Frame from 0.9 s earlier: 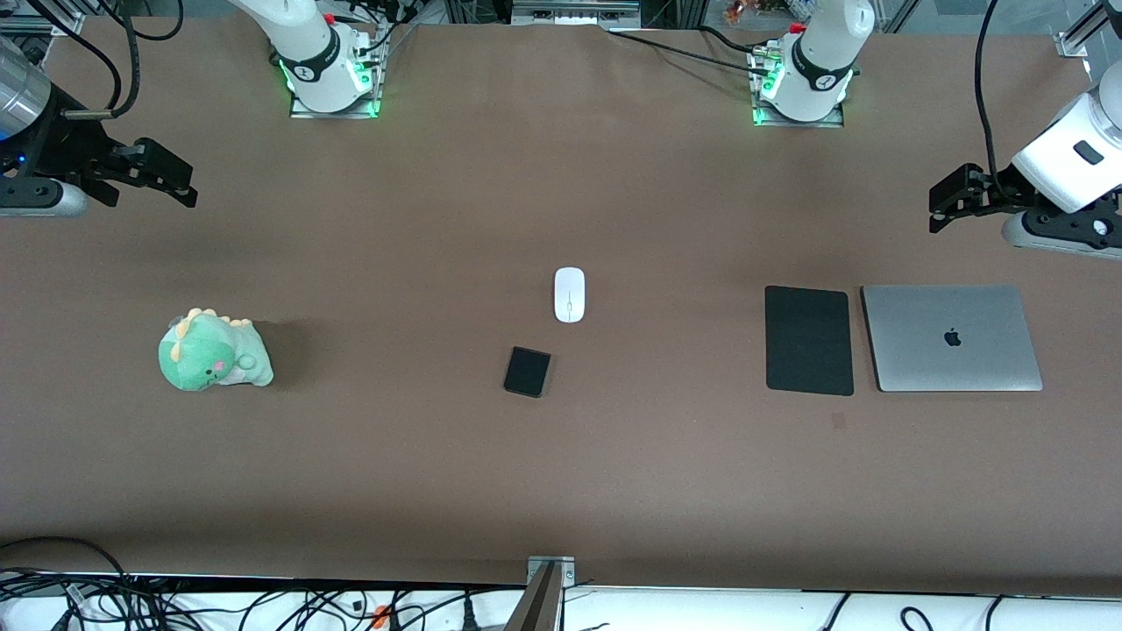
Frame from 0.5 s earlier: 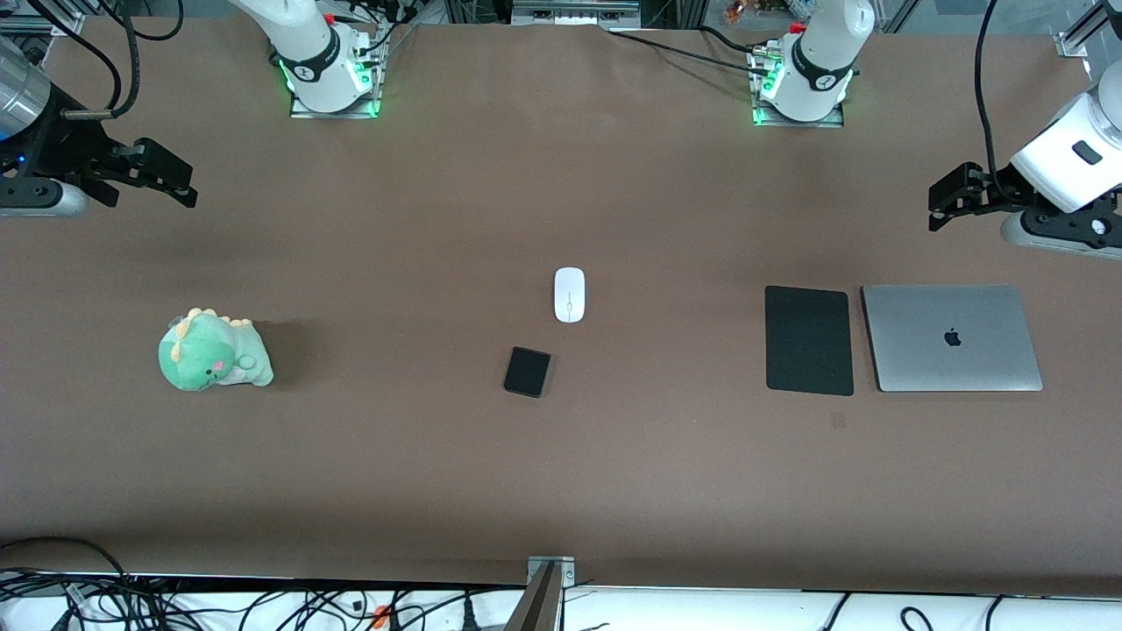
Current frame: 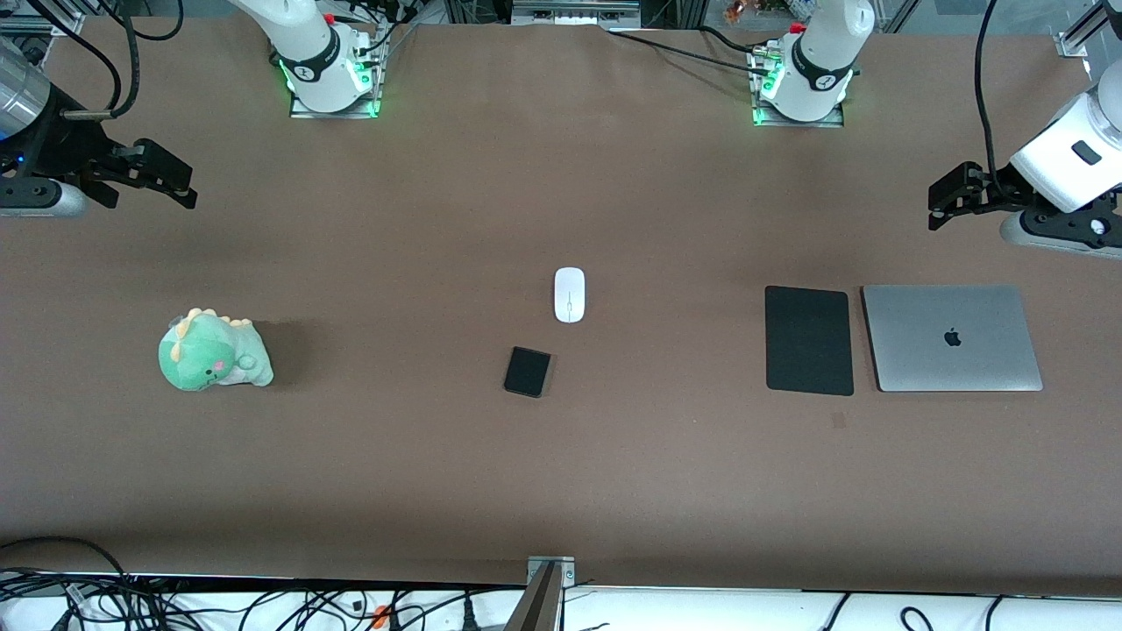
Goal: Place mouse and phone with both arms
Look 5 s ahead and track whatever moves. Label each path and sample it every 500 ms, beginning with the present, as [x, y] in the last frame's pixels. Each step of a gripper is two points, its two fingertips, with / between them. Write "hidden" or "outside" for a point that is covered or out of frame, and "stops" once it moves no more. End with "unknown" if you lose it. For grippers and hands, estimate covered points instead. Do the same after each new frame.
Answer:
white computer mouse: [570, 294] [570, 294] [570, 294] hidden hidden hidden hidden hidden [833, 342] [822, 342] [817, 345]
robot's left gripper: [934, 223]/[1011, 235] [932, 223]/[1008, 235] [873, 237]/[941, 253] [696, 300]/[751, 312] [568, 321]/[616, 324] [549, 305]/[594, 307] [560, 306]/[588, 308] [649, 332]/[681, 331] [813, 363]/[846, 367] [804, 357]/[833, 362] [798, 354]/[838, 361]
robot's right gripper: [119, 202]/[191, 203] [119, 205]/[190, 206] [121, 216]/[192, 217] [115, 221]/[187, 223] [128, 228]/[193, 227] [129, 235]/[195, 235] [187, 239]/[253, 234] [255, 267]/[317, 263] [372, 322]/[425, 329] [480, 342]/[525, 351] [498, 348]/[543, 355]

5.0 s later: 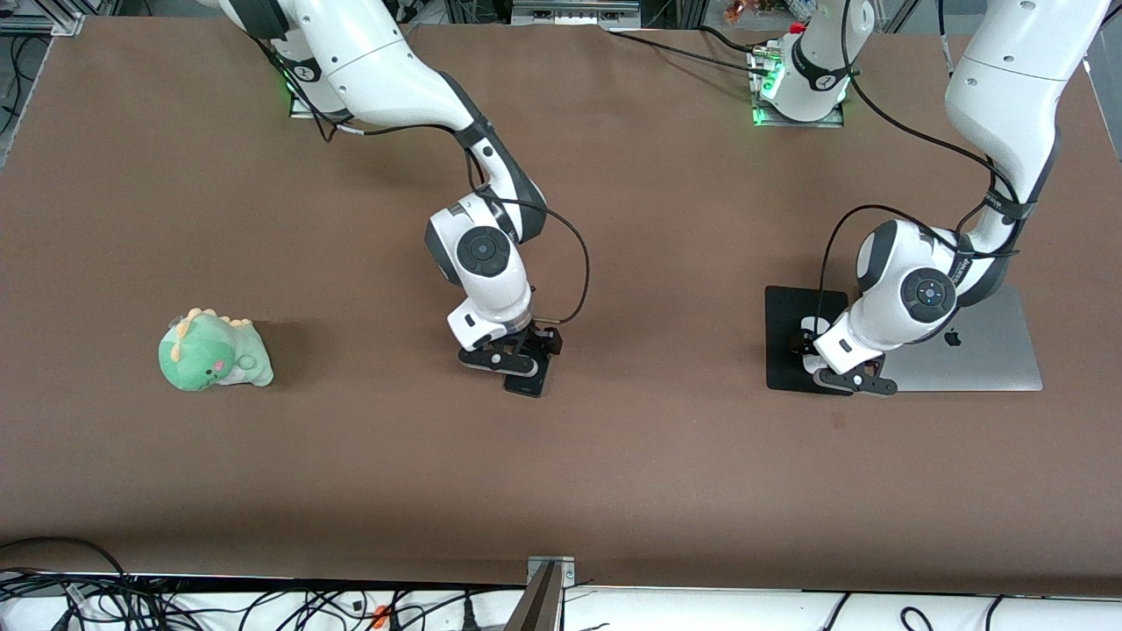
small black folded phone: [528, 372] [528, 372] [528, 372] [526, 373] [456, 381] [382, 388] [363, 381] [349, 372] stops
robot's left gripper: [797, 353]/[839, 361] [809, 351]/[858, 360] [870, 330]/[935, 338] [945, 305]/[1023, 309] [965, 303]/[1042, 305] [953, 269]/[1027, 270] [942, 251]/[1014, 253] stops
robot's right gripper: [500, 349]/[544, 356] [506, 360]/[550, 367] [506, 362]/[549, 369] [508, 365]/[545, 370] [451, 381]/[490, 381] [357, 388]/[397, 382] [330, 371]/[369, 365] [325, 365]/[363, 362] [313, 366]/[360, 365] [267, 338]/[319, 338] [179, 256]/[241, 253]

